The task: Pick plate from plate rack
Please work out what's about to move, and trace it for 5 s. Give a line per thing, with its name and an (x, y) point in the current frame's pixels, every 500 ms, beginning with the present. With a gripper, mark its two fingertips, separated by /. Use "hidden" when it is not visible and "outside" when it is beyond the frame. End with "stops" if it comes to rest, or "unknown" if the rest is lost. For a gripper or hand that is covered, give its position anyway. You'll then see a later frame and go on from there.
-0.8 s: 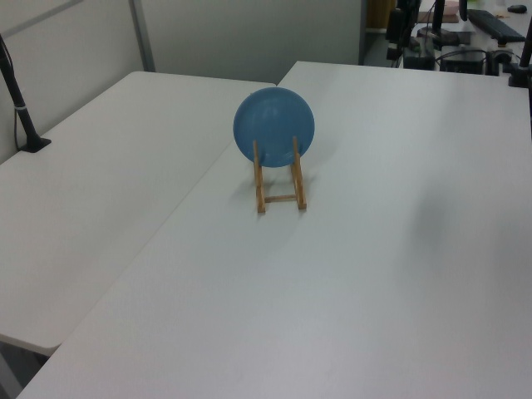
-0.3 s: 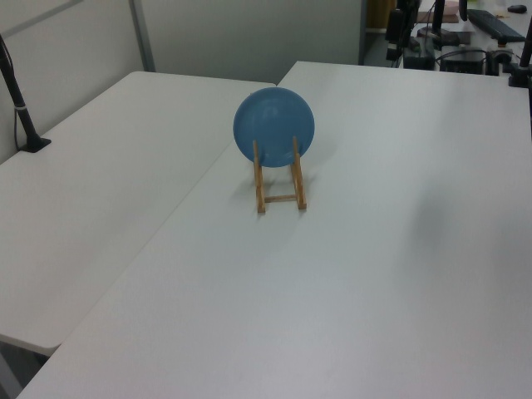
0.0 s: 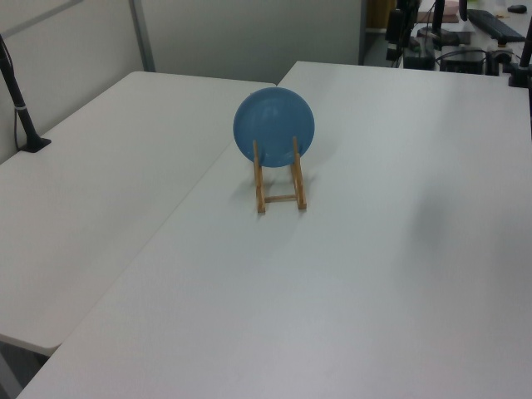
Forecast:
blue plate: (274, 127) (274, 127) (274, 127) (274, 127) (274, 127) (270, 124) (267, 106) (289, 88) (348, 92) (384, 119) (387, 144)
gripper: (403, 48)/(392, 60) (399, 52)/(392, 66) (365, 50)/(358, 65) (321, 74)/(310, 89) (307, 96)/(294, 112) (293, 108)/(290, 111) (291, 99)/(289, 101) (311, 70)/(309, 72) (374, 69)/(373, 70) (398, 99)/(398, 100) (400, 137)/(399, 138)

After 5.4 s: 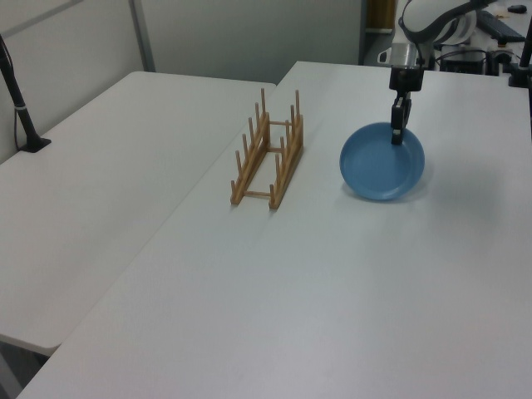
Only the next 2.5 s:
blue plate: (382, 161) (382, 176) (379, 173) stops
gripper: (398, 144)/(397, 145) (401, 143)/(395, 148) (392, 101)/(382, 104) (416, 53)/(400, 59) (424, 30)/(408, 37) (403, 35)/(390, 46)

